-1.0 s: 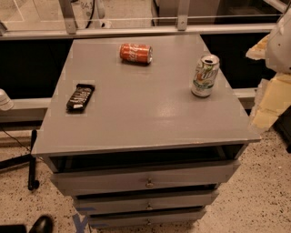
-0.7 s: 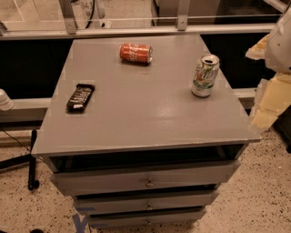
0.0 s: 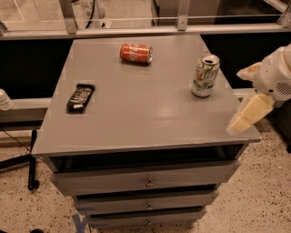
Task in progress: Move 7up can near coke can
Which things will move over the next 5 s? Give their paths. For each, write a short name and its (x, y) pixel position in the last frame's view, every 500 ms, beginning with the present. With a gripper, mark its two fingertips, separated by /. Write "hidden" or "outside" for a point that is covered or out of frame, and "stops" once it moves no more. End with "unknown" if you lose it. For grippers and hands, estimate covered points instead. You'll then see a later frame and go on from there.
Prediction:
7up can: (205, 76) (205, 76) (205, 76) (204, 76) (201, 66) (200, 56) (200, 56) (184, 55) (171, 52) (168, 47) (165, 46)
robot gripper with yellow fingers: (229, 131)/(237, 74) (214, 118)/(224, 72) (198, 104)/(210, 70) (189, 89)/(200, 68) (186, 73)/(194, 58) (186, 63)/(193, 48) (186, 63)/(193, 48) (171, 61)/(178, 47) (160, 58)/(165, 44) (156, 53)/(162, 40) (154, 51)/(160, 39)

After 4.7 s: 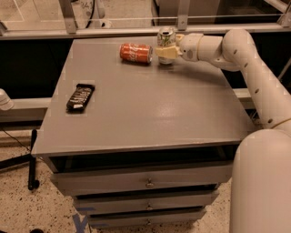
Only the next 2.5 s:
7up can: (166, 46) (165, 47) (163, 47) (162, 48) (161, 48) (160, 48)
robot gripper with yellow fingers: (155, 51)/(161, 39) (153, 51)/(159, 39) (151, 52)/(158, 40) (153, 54)/(162, 39) (163, 57)/(177, 38) (173, 61)/(193, 36)

